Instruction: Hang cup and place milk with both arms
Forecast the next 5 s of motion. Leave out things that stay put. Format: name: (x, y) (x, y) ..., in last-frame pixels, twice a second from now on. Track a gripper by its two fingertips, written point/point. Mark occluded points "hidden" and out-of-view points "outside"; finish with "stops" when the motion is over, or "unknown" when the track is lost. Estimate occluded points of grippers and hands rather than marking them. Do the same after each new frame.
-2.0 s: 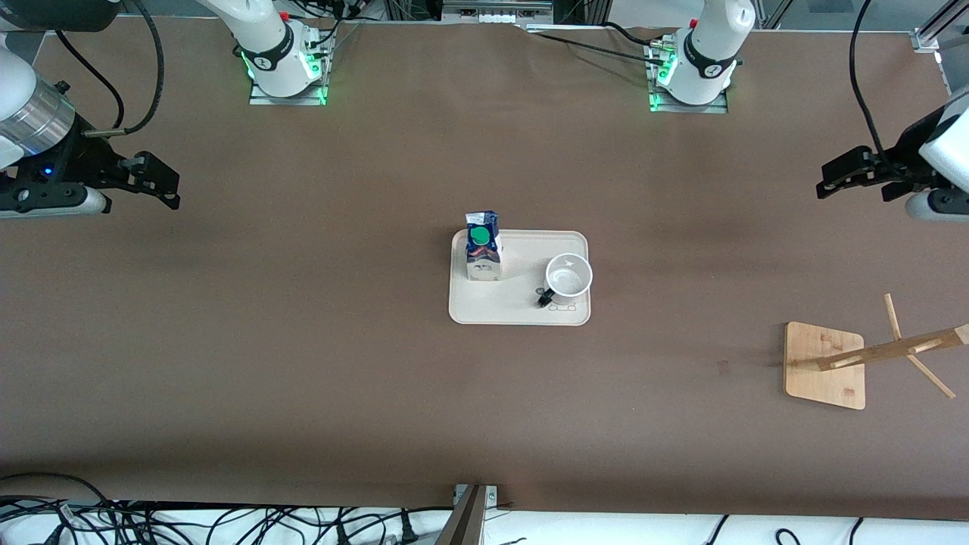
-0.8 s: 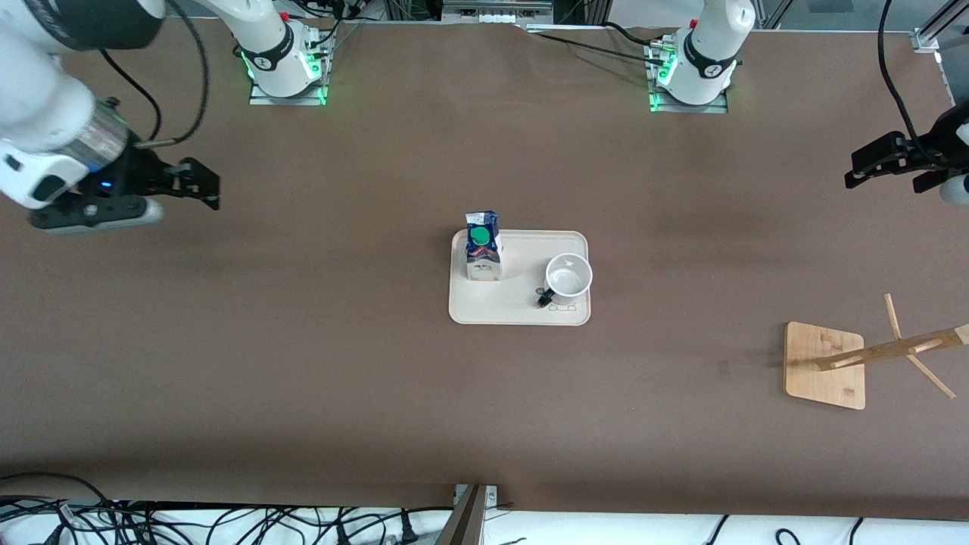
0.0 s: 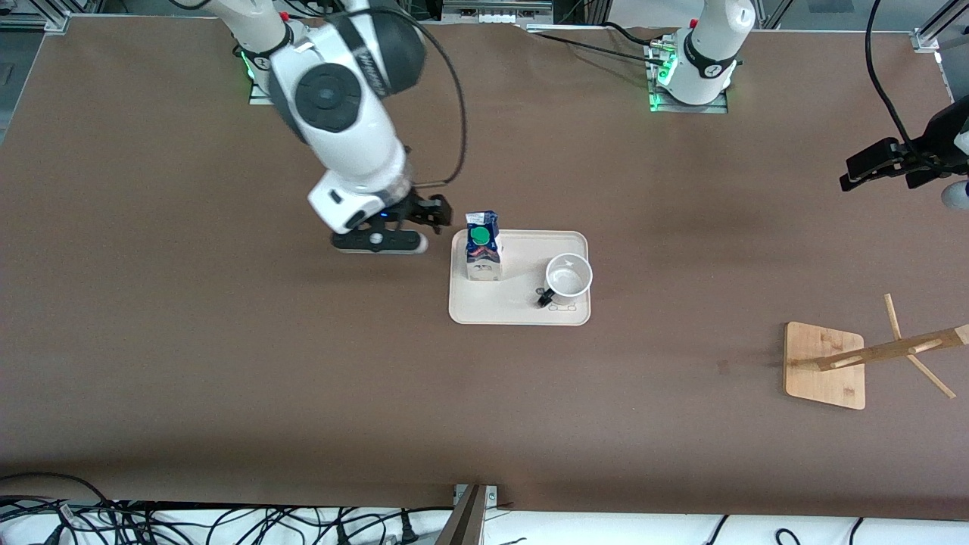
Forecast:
blue and white milk carton: (483, 247) (483, 247) (483, 247) (474, 251) (406, 257) (338, 264) (272, 269) (268, 257) stops
robot's left gripper: (843, 185)/(904, 184) (848, 186)/(908, 184) (840, 179)/(900, 178) (826, 186)/(884, 185) (740, 192)/(794, 199) (620, 187)/(670, 200) (550, 210)/(590, 228) (540, 231)/(577, 251) (532, 240)/(568, 264) (534, 251)/(567, 275) (535, 250)/(568, 273)
robot's right gripper: (385, 228)/(435, 229) (454, 229)/(499, 235) (458, 229)/(502, 236) (468, 236)/(485, 239) (378, 240)/(396, 240) (268, 259)/(286, 256) (250, 265)/(268, 262) (236, 270)/(275, 263) (214, 273)/(261, 265) (140, 242)/(197, 233) (110, 221)/(172, 212)

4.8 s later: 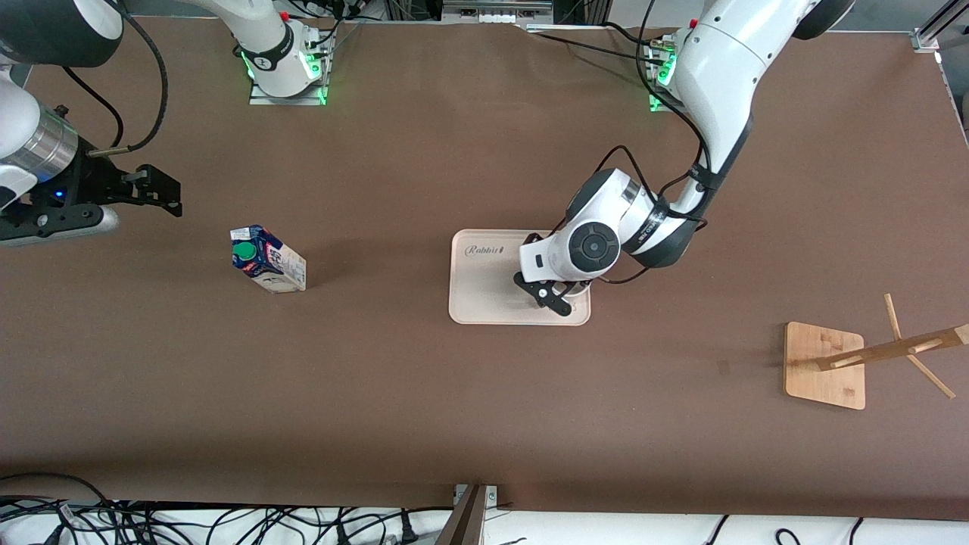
white smiley mug: (566, 279) (566, 279) (566, 279) (581, 276) (645, 282) (720, 296) (795, 311) (841, 322) (864, 329) (873, 326) (878, 325)
robot's left gripper: (534, 251)/(568, 274) (538, 253)/(565, 271) (550, 261)/(553, 262) (552, 262)/(556, 263) (622, 255)/(626, 257) (710, 284)/(715, 284) (779, 302)/(783, 302) (810, 324)/(814, 323) (841, 329)/(844, 329) (846, 330)/(849, 330) (865, 318)/(868, 318)
robot's right gripper: (117, 221)/(177, 212) (108, 214)/(170, 205) (109, 207)/(170, 198) (99, 210)/(160, 202) (93, 216)/(155, 208) stops

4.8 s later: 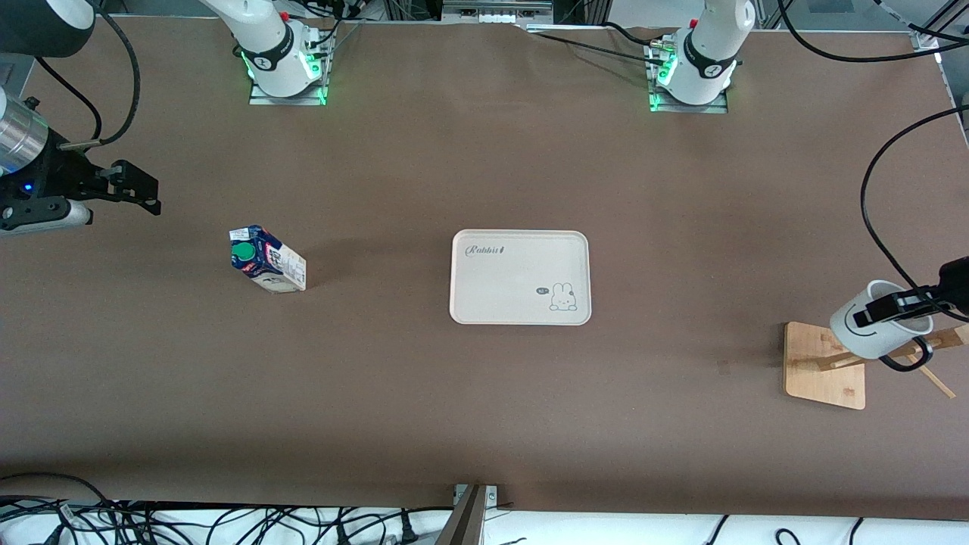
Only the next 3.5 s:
white smiley mug: (877, 322) (880, 330) (884, 338) (886, 342) (887, 344) (887, 346) (890, 352) (893, 360)
robot's left gripper: (855, 322)/(858, 322) (873, 314)/(878, 314) (863, 290)/(894, 295) (857, 224)/(908, 237) (798, 219)/(856, 228) (801, 224)/(858, 231) (815, 220)/(873, 226) (835, 211)/(897, 216)

